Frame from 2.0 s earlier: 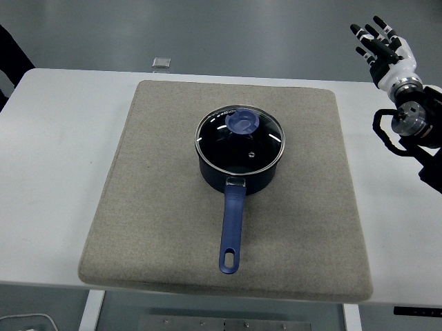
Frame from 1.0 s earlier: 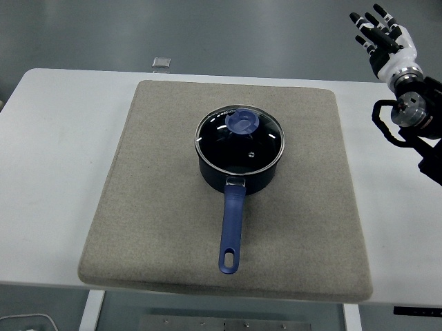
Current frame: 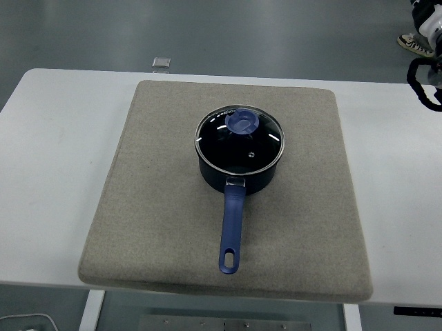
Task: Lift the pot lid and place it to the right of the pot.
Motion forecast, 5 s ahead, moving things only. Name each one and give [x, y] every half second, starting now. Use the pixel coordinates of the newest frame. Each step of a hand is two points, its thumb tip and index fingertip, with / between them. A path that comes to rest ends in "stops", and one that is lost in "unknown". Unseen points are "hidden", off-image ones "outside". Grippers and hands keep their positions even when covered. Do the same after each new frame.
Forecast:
white and black robot hand: outside outside outside [399, 0]/[389, 0] outside outside outside outside [245, 54]/[183, 14] [246, 94]/[191, 66] [249, 117]/[197, 96]

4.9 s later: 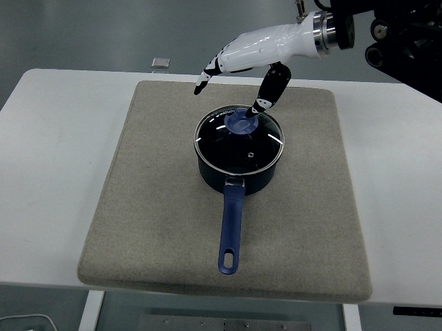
glass pot lid with blue knob: [240, 140] [240, 140] [240, 140] [240, 140] [240, 140] [240, 140] [240, 140] [239, 141] [238, 141] [237, 138] [236, 131]
white and black robot hand: [247, 116]/[195, 94] [257, 125]/[204, 108] [261, 133]/[208, 116] [263, 136]/[212, 119] [266, 134]/[214, 117] [264, 134]/[213, 119] [262, 136]/[213, 122] [260, 137]/[216, 125] [255, 137]/[219, 127] [253, 134]/[217, 124] [252, 127]/[215, 116]

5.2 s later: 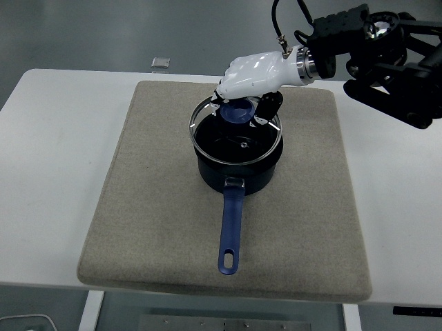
glass pot lid with blue knob: [235, 129] [258, 89] [292, 68] [307, 84] [319, 102] [328, 118] [325, 127] [322, 129] [320, 133] [317, 134] [314, 136]
white and black robot hand: [251, 125]/[215, 114] [267, 88]/[242, 79] [298, 67]/[277, 57] [312, 84]/[292, 74] [324, 101]/[304, 92] [333, 117]/[313, 108] [331, 126]/[312, 117] [327, 129]/[309, 118] [325, 132]/[307, 122] [323, 133]/[306, 123] [320, 135]/[303, 125]

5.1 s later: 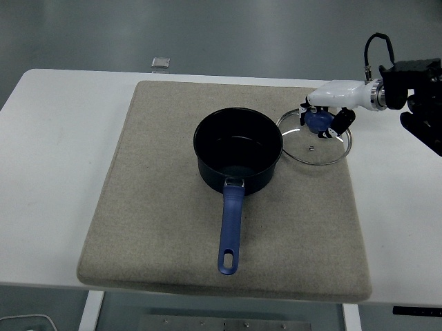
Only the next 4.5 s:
glass pot lid with blue knob: [314, 137] [305, 137] stops
white and black robot hand: [319, 136]/[302, 125] [316, 139]/[287, 110] [323, 118]/[291, 89] [365, 78]/[355, 37] [399, 50]/[407, 1] outside outside [331, 15]/[316, 3] [331, 20]/[316, 7] [334, 19]/[319, 6]

